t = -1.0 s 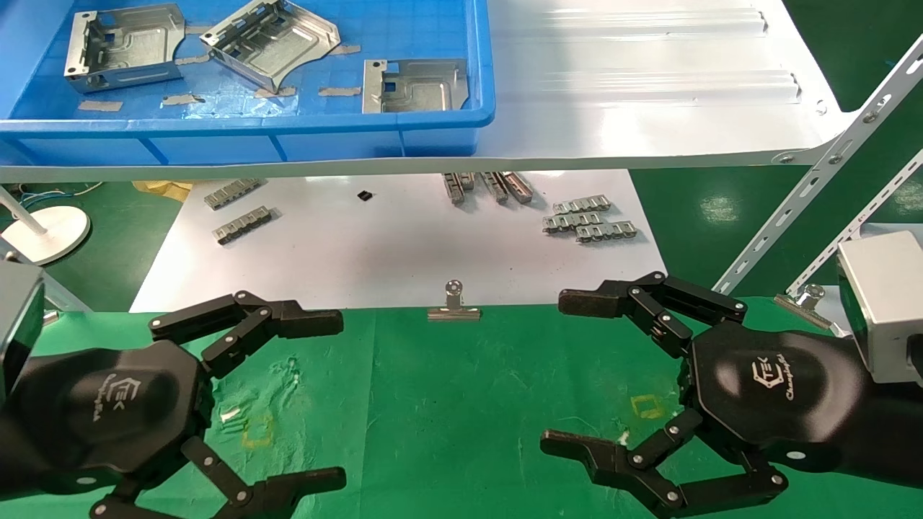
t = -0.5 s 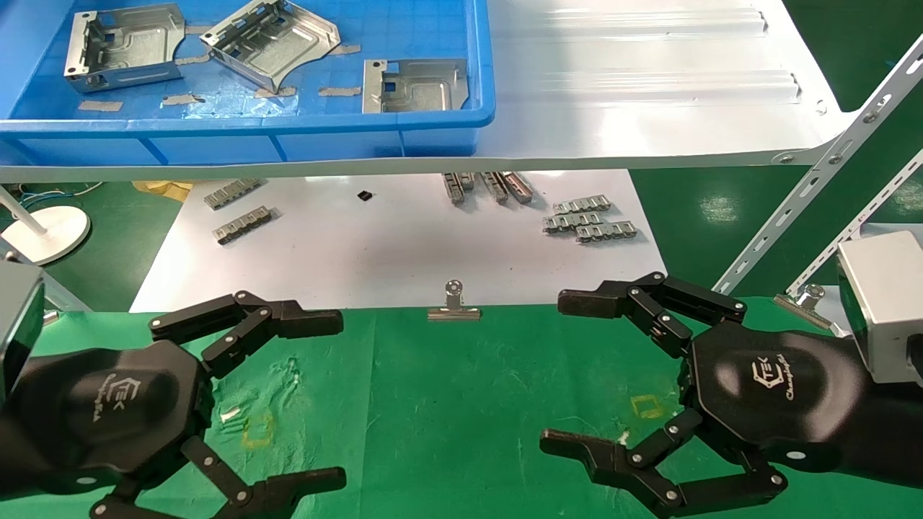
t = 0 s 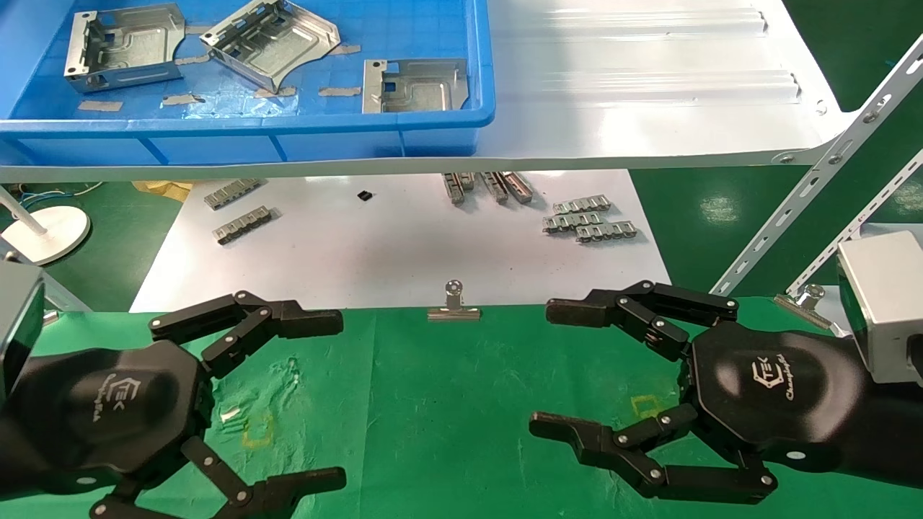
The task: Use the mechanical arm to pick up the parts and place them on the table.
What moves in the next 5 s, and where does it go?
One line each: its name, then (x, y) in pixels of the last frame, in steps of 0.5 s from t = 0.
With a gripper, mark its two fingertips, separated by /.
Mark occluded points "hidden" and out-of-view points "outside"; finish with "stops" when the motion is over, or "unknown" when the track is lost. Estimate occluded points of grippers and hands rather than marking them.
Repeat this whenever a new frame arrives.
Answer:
stamped metal bracket: (271, 43) (271, 43) (271, 43) (271, 43) (271, 43) (271, 43) (276, 43) (283, 33) (281, 9) (283, 82) (271, 251)
robot's left gripper: (346, 450)/(341, 324) (346, 450)/(341, 324) (344, 375)/(331, 264) (330, 40)/(278, 1) (291, 21)/outside (286, 25)/(234, 2) (281, 26)/(246, 9) (270, 2)/outside outside outside (279, 239)/(277, 224)
robot's right gripper: (593, 412)/(596, 319) (581, 387)/(584, 336) (578, 367)/(578, 353) (577, 362)/(578, 357) (577, 362)/(578, 357) (577, 362)/(578, 357) (577, 362)/(578, 357) (577, 362)/(578, 357) (578, 367)/(578, 353) (581, 386)/(584, 336) (593, 411)/(596, 320)

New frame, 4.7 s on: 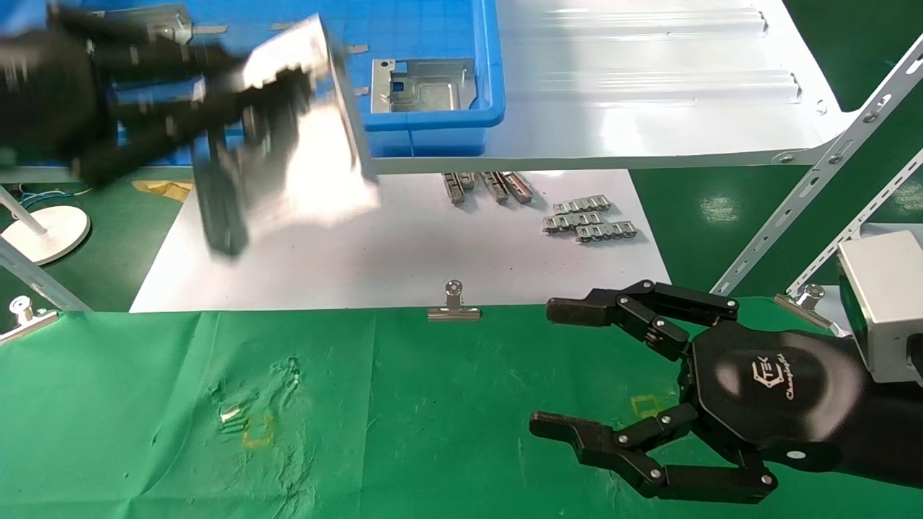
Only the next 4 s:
stamped metal bracket: (286, 137) (262, 327) (256, 379) (255, 396) (254, 414) stops
robot's left gripper: (273, 77)/(268, 61) (273, 296)/(272, 284) (266, 365)/(266, 355) (263, 374)/(264, 362) (276, 380)/(274, 352) (277, 391)/(272, 337) (298, 382)/(287, 314) (320, 372)/(306, 297) (335, 381)/(322, 293)
robot's right gripper: (585, 398)/(588, 328) (597, 418)/(600, 316) stops

